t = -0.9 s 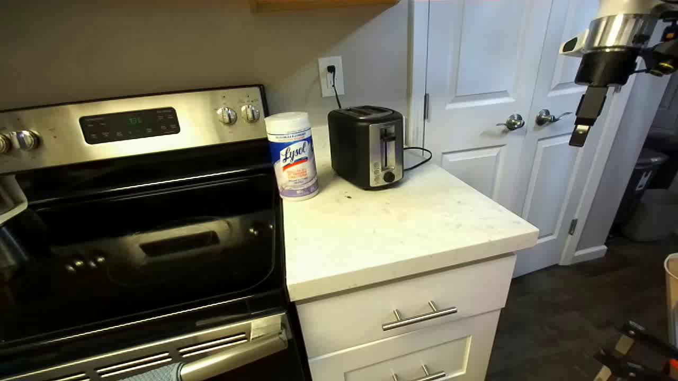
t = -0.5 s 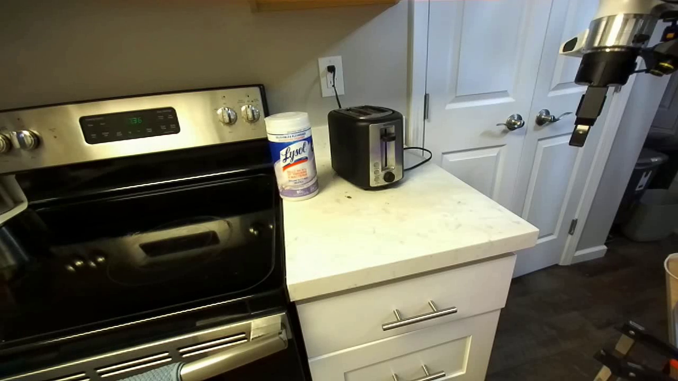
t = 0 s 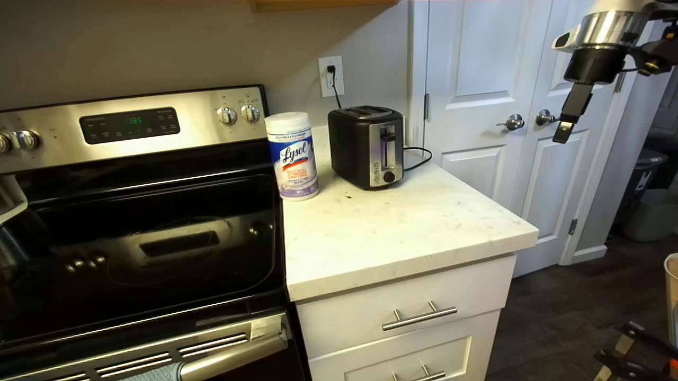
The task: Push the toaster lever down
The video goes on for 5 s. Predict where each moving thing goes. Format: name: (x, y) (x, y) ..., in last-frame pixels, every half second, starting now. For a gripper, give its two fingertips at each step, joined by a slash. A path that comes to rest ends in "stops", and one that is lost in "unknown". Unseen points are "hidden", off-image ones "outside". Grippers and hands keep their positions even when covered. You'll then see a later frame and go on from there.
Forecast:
black toaster lever: (389, 137) (389, 137) (389, 137) (389, 137) (389, 137) (389, 138) (389, 140) (389, 146) (389, 162) stops
black robot gripper: (558, 142)/(563, 140) (489, 130)/(501, 129) (441, 116)/(453, 117) (418, 111)/(423, 112) (404, 122)/(407, 123) (395, 130)/(399, 131) (390, 136)/(394, 137) (388, 145)/(391, 146) (388, 160)/(391, 161) (388, 164)/(391, 165) (403, 161)/(406, 162)

